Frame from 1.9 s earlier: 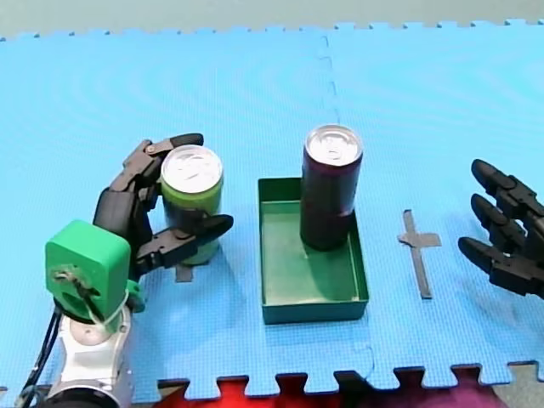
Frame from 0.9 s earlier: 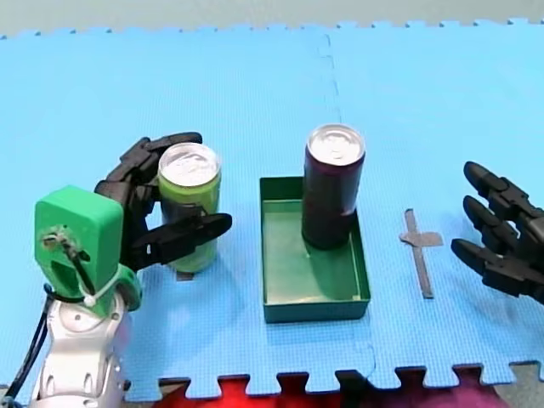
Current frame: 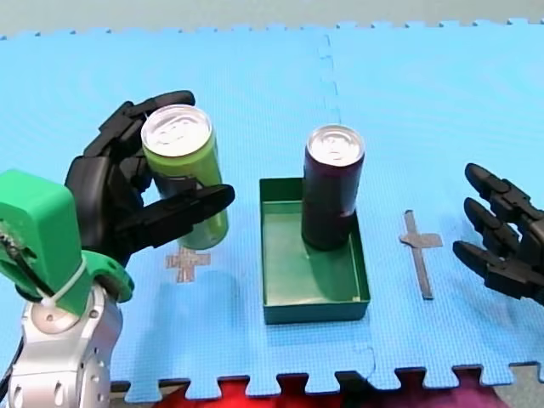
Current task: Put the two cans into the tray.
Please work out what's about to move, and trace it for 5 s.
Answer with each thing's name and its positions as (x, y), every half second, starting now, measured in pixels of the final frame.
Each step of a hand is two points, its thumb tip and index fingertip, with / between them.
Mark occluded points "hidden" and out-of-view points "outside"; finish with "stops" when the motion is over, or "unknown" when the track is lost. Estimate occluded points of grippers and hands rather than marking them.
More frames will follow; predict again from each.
green drink can: (188, 177) (210, 173) (235, 172) (258, 172) (277, 175) (292, 182) (305, 193) (306, 199) (305, 204) (306, 211) (307, 217)
left robot hand: (232, 192)/(192, 97) (253, 197)/(218, 91) (281, 201)/(249, 88) (301, 202)/(276, 89) (315, 205)/(298, 94) (336, 211)/(313, 102) (348, 221)/(326, 114) (350, 226)/(326, 120) (348, 231)/(325, 125) (348, 238)/(325, 133) (348, 244)/(326, 140)

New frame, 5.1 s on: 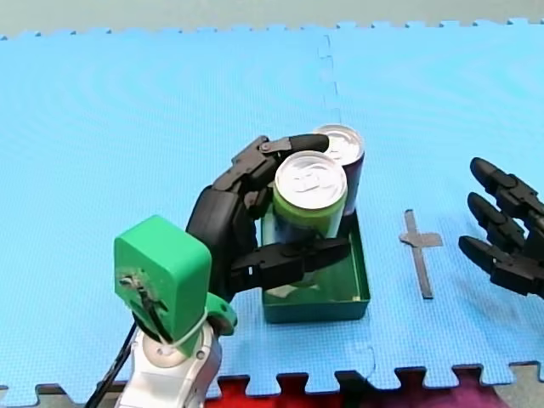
green drink can: (307, 218) (305, 223) (300, 226) (298, 228) (297, 231) (296, 234) (293, 234) (292, 240) (292, 242) (292, 244) (290, 250)
left robot hand: (348, 246)/(326, 142) (346, 252)/(326, 149) (337, 253)/(319, 153) (334, 253)/(317, 155) (334, 256)/(316, 158) (334, 260)/(315, 162) (331, 260)/(311, 162) (329, 266)/(309, 171) (329, 268)/(310, 173) (325, 272)/(311, 177) (311, 288)/(309, 195)
right robot hand: (461, 241)/(473, 161) (462, 241)/(473, 161) (463, 239)/(473, 159) (463, 239)/(472, 158) (462, 239)/(472, 157) (462, 239)/(472, 157) (461, 238)/(472, 156) (461, 237)/(471, 155) (460, 235)/(470, 154) (458, 233)/(468, 152) (457, 231)/(467, 151)

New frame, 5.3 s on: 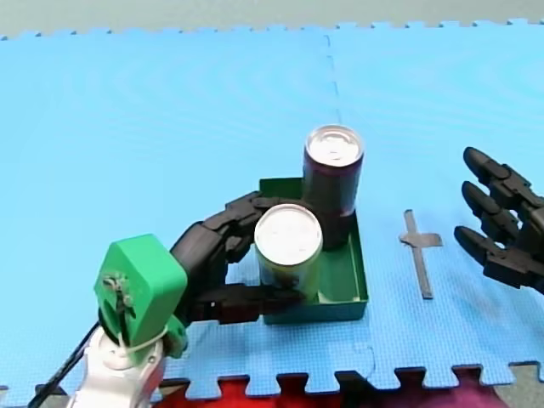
green drink can: (289, 254) (292, 252) (289, 248) (290, 245) stops
left robot hand: (303, 298)/(308, 207) (299, 297)/(293, 201) (298, 292)/(286, 196) (293, 283)/(282, 189) (288, 274)/(278, 182) (277, 277)/(273, 189) (263, 291)/(266, 204) (245, 290)/(242, 201) (222, 282)/(207, 188) (206, 264)/(180, 177) (180, 250)/(167, 188)

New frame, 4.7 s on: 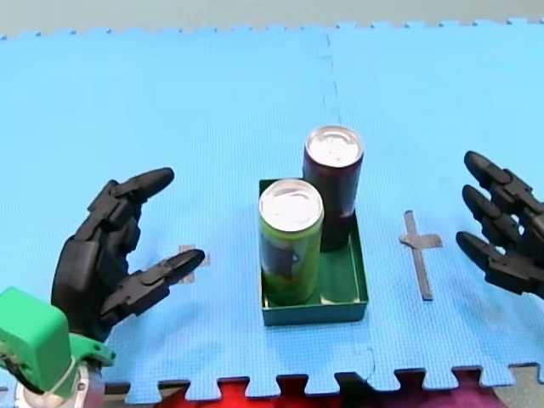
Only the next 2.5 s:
left robot hand: (202, 254)/(172, 173) (165, 247)/(164, 198) (135, 254)/(141, 209) (128, 261)/(133, 213) (132, 263)/(134, 211) (134, 260)/(134, 206)
right robot hand: (458, 235)/(468, 155) (455, 224)/(468, 143) (456, 221)/(466, 144) (457, 225)/(463, 150) (456, 231)/(461, 156) (456, 232)/(462, 157)

